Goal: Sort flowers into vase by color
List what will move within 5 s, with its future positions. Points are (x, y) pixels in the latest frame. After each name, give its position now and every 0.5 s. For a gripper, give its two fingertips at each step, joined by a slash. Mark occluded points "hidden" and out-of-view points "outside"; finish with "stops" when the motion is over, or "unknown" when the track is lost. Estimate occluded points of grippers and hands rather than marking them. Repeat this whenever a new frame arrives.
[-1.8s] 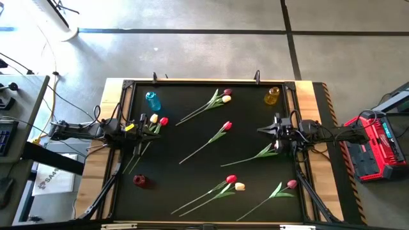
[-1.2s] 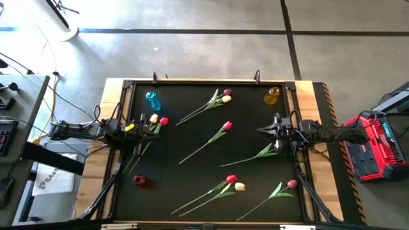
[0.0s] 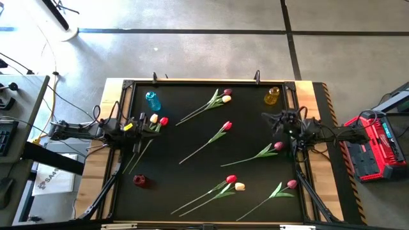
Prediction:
purple tulip: (208, 105) (208, 105) (208, 105) (208, 105) (208, 105) (208, 105) (208, 105) (208, 104) (206, 103) (213, 88) (235, 97)
left gripper: (160, 133)/(160, 134) (165, 127)/(165, 131) (175, 123)/(174, 129) (184, 119)/(183, 125) (194, 112)/(195, 118) (203, 106)/(206, 111) (203, 105)/(207, 111) (201, 107)/(204, 112) (202, 106)/(203, 108) (208, 91)/(209, 93) (229, 100)/(229, 102)
right gripper: (261, 113)/(261, 116) (256, 117)/(255, 119) (253, 114)/(253, 117) (257, 111)/(256, 114) (260, 112)/(260, 115) (263, 113)/(263, 117) (262, 116)/(262, 121) (260, 117)/(260, 122) (259, 116)/(259, 122) (246, 105)/(245, 110) (244, 94)/(243, 100)

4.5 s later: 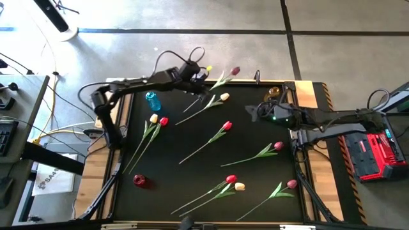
purple tulip: (213, 88) (235, 97) (238, 98) (238, 103) (247, 97) (276, 80) (286, 76) (288, 75) (282, 79) stops
left gripper: (208, 91)/(209, 93) (229, 100)/(229, 102) (232, 102)/(232, 104) (233, 105)/(233, 109) (229, 104)/(229, 112) (222, 107)/(222, 116) stops
right gripper: (246, 105)/(245, 110) (244, 94)/(243, 100) (240, 96)/(238, 102) (236, 100)/(236, 103) (243, 96)/(243, 98) (272, 81)/(272, 83) (282, 78)/(282, 80) (284, 78)/(284, 80) (282, 77)/(283, 81) stops

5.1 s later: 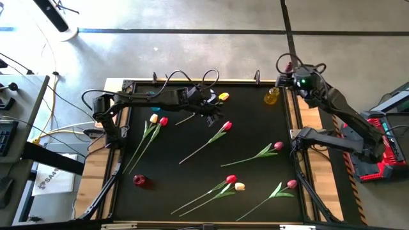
purple tulip: (281, 81) (283, 81) (290, 82) (292, 82) stops
left gripper: (223, 107)/(223, 116) (222, 109)/(222, 118) (221, 111)/(221, 119) (218, 116)/(219, 124) (213, 125)/(216, 132) (210, 136)/(213, 142) (208, 139)/(212, 144) (209, 140)/(210, 142) (220, 144)/(222, 148) (232, 149)/(234, 154) (240, 155)/(243, 161)
right gripper: (282, 75)/(286, 80) (285, 71)/(288, 79) (290, 66)/(287, 76) (285, 73)/(282, 79) (270, 96)/(269, 101) (260, 110)/(259, 114) (264, 106)/(264, 110) (285, 83)/(284, 87) (283, 92)/(282, 97) (279, 104)/(278, 109) (277, 109)/(277, 115)

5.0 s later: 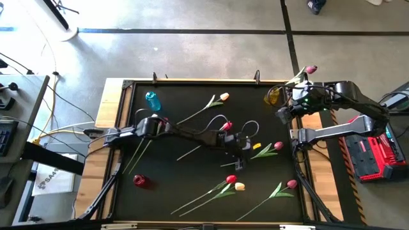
purple tulip: (254, 155) (255, 156) (256, 155) (258, 141) (263, 103) (271, 87) (276, 85) (282, 81) (290, 75) (292, 72) (289, 76)
left gripper: (240, 155)/(243, 162) (240, 158)/(242, 162) (243, 157)/(243, 159) (248, 145)/(249, 147) (256, 108)/(257, 110) (265, 94)/(265, 96) (267, 90)/(267, 93) (262, 87)/(263, 92) (254, 89)/(255, 95) (250, 89)/(251, 95) (248, 86)/(249, 92)
right gripper: (277, 109)/(277, 115) (277, 109)/(277, 115) (277, 109)/(276, 115) (277, 105)/(277, 111) (284, 92)/(283, 98) (278, 88)/(277, 93) (275, 82)/(274, 86) (276, 80)/(276, 82) (285, 78)/(286, 80) (287, 74)/(287, 76) (285, 77)/(286, 79)

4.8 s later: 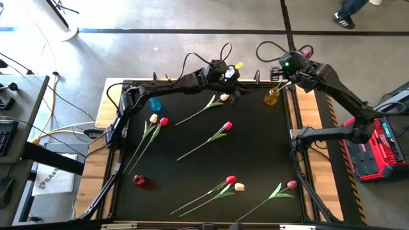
purple tulip: (291, 72) (288, 80) stops
left gripper: (249, 87)/(250, 93) (246, 86)/(247, 91) (244, 88)/(245, 93) (243, 90)/(245, 96) (245, 105)/(245, 112) (245, 121)/(246, 128) (243, 140)/(243, 147) (240, 158)/(240, 165) (235, 172)/(236, 179) stops
right gripper: (286, 74)/(286, 76) (283, 82)/(284, 84) (285, 77)/(288, 82) (291, 72)/(294, 77) (279, 89)/(281, 95) (270, 107)/(271, 113) (269, 130)/(271, 135) (268, 153)/(272, 158) (269, 181)/(275, 185) (266, 195)/(271, 201) (267, 197)/(269, 200)

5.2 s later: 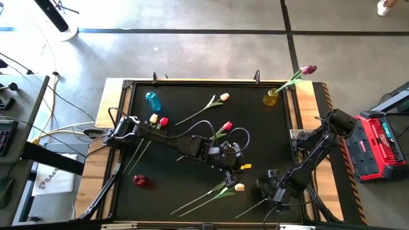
purple tulip: (268, 198) (270, 199) (263, 180) (257, 178) (251, 176) (248, 169) (251, 143) (257, 111) (263, 95) (262, 89) (261, 86)
left gripper: (234, 174)/(235, 181) (234, 174)/(235, 181) (234, 174)/(235, 181) (235, 172)/(235, 177) (235, 170)/(236, 173) (237, 164)/(237, 166) (242, 143)/(242, 145) (250, 114)/(250, 115) (253, 97)/(253, 99) (251, 91)/(251, 93) (249, 88)/(249, 90)
right gripper: (267, 197)/(268, 199) (271, 197)/(272, 199) (261, 178)/(260, 180) (258, 175)/(257, 179) (255, 173)/(253, 178) (253, 157)/(252, 163) (254, 133)/(254, 138) (259, 118)/(258, 123) (267, 96)/(262, 100) (264, 86)/(260, 90) (260, 80)/(256, 84)

